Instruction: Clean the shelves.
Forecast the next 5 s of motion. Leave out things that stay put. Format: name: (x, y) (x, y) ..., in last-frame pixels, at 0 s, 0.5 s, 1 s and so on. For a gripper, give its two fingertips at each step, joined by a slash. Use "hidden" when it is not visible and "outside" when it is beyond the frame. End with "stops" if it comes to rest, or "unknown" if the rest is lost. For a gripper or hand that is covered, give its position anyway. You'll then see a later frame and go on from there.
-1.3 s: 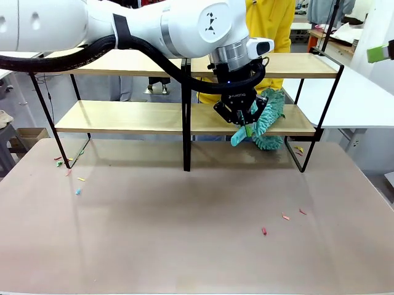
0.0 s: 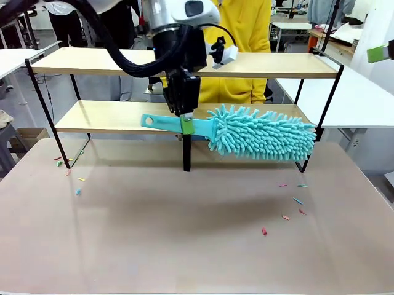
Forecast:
turquoise microfiber duster: (241, 132) (177, 96) hidden hidden hidden hidden (41, 105) (55, 246) (69, 228) (83, 210) (89, 213)
robot's left gripper: (190, 135)/(188, 135) (84, 108)/(84, 108) outside outside outside outside outside outside (2, 192)/(4, 194) (12, 189)/(18, 196) (4, 186)/(12, 194)
robot's right gripper: outside/(369, 57) outside/(369, 57) outside/(369, 57) outside/(369, 57) outside/(369, 57) outside/(366, 59) (312, 123)/(304, 107) (299, 189)/(292, 164) (297, 178)/(288, 154) stops

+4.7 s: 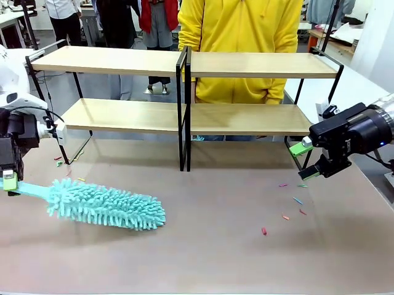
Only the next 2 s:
turquoise microfiber duster: (88, 203) (90, 219) (91, 230) stops
robot's left gripper: (10, 184)/(20, 195) outside/(2, 188) outside outside outside
robot's right gripper: (299, 179)/(291, 155) (299, 179)/(290, 155) (299, 173)/(292, 148) (325, 111)/(336, 65) (314, 122)/(322, 80)

